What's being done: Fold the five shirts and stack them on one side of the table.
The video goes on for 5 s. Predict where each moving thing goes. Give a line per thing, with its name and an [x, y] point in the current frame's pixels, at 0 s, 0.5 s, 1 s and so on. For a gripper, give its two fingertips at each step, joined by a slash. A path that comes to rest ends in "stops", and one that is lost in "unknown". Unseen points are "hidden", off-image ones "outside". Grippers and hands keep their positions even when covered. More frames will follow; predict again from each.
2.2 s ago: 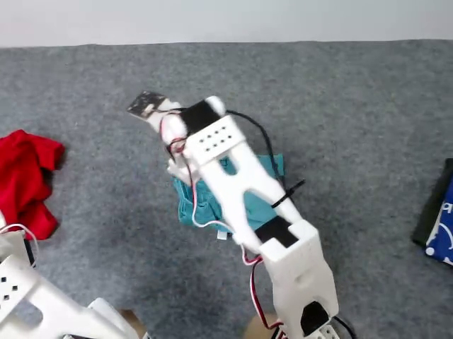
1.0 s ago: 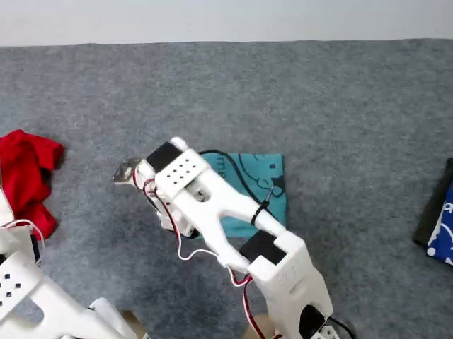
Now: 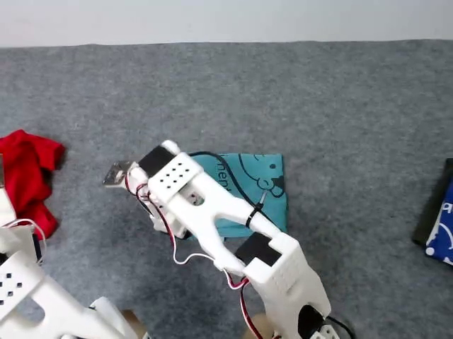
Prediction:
teal printed shirt: [231, 196] [231, 196] [231, 196] [231, 196] [231, 196] [231, 196] [231, 196] [231, 198] [249, 193] [285, 178] [294, 176]
right gripper: [184, 236]/[197, 226] [191, 224]/[204, 213] [183, 224]/[196, 213] [204, 186]/[219, 177] [236, 179]/[258, 174] [252, 203]/[280, 198] [254, 218]/[299, 225] [255, 221]/[288, 214] [282, 207]/[292, 202] [336, 173]/[343, 170] [343, 164]/[357, 161]

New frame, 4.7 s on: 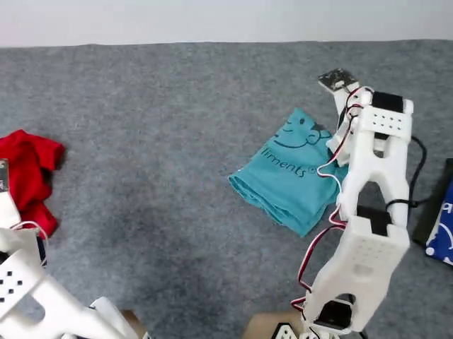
right gripper: [347, 165]/[355, 162] [340, 162]/[358, 160] [316, 171]/[347, 172] [338, 169]/[364, 172] [354, 167]/[377, 172] [361, 167]/[382, 172] [347, 177]/[369, 182] [332, 190]/[357, 195] [318, 198]/[345, 202] [309, 184]/[335, 187] [302, 174]/[343, 192]

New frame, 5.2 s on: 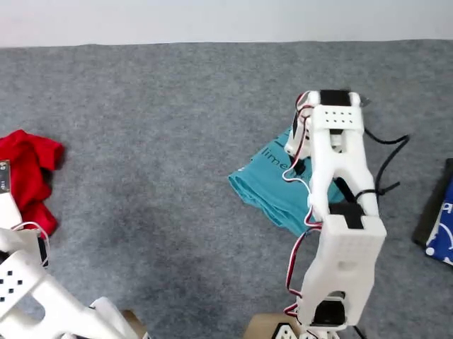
teal printed shirt: [295, 177] [294, 176] [293, 175] [307, 174] [372, 174] [428, 185] [448, 199] [447, 209] [446, 220] [446, 225] [447, 230]
right gripper: [299, 173]/[350, 201] [296, 178]/[340, 198] [298, 177]/[328, 193] [317, 174]/[330, 182] [385, 169]/[395, 175] outside outside outside outside outside outside

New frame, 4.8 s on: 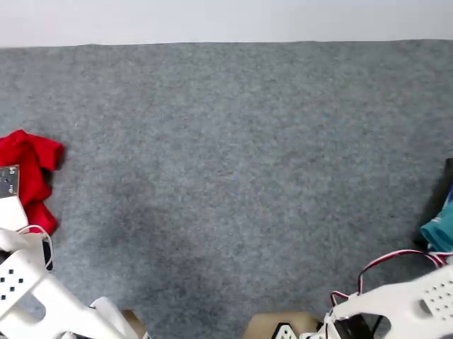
left gripper: [39, 250]/[33, 253] [39, 250]/[33, 253] [39, 250]/[33, 253] [39, 250]/[33, 253] [32, 247]/[26, 249] [17, 242]/[10, 243] [10, 240]/[2, 237] [11, 237]/[1, 232] outside outside [4, 232]/[0, 226]
right gripper: outside outside outside outside outside outside [443, 218]/[451, 223] [440, 220]/[449, 226] [440, 220]/[449, 226] [436, 219]/[446, 224] [420, 212]/[433, 215]

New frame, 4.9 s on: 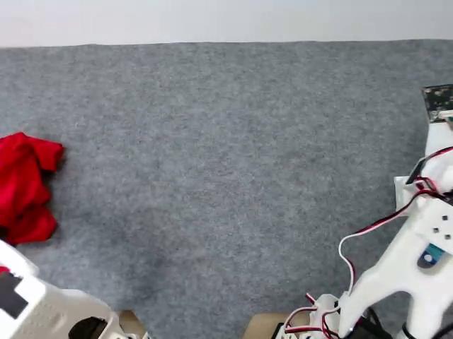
red shirt: [23, 191] [23, 189] [58, 160] [138, 140] [197, 158] [183, 194] [173, 194] stops
left gripper: [4, 233]/[0, 226] [6, 227]/[1, 225] [40, 160]/[34, 159] [100, 117]/[94, 116] [131, 139]/[125, 137] [96, 201]/[90, 198] [68, 224]/[58, 220] [52, 234]/[30, 230] [52, 234]/[30, 230] [52, 234]/[30, 230] [56, 227]/[36, 222]
right gripper: [420, 212]/[433, 215] [420, 212]/[433, 215] [420, 212]/[433, 215] [408, 224]/[420, 226] [379, 234]/[392, 234] [321, 232]/[334, 228] [252, 243]/[266, 233] [211, 263]/[225, 249] [210, 257]/[229, 241] [219, 248]/[230, 237] [232, 219]/[239, 213]

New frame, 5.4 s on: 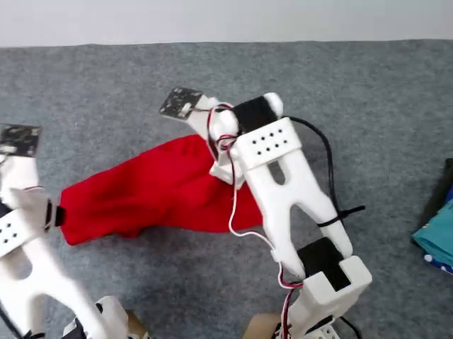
left gripper: [62, 217]/[44, 212] [77, 222]/[56, 212] [92, 227]/[69, 213] [100, 225]/[79, 210] [105, 231]/[86, 218] [89, 230]/[75, 218] [96, 240]/[78, 226] [96, 242]/[80, 230] [90, 242]/[82, 235] [78, 219]/[72, 216] [96, 245]/[90, 240]
right gripper: [243, 186]/[249, 182] [250, 182]/[256, 177] [256, 178]/[262, 173] [259, 176]/[265, 171] [257, 177]/[263, 172] [257, 177]/[263, 172] [257, 177]/[263, 172] [257, 177]/[263, 172] [257, 177]/[263, 172] [260, 173]/[266, 168] [262, 172]/[267, 167]

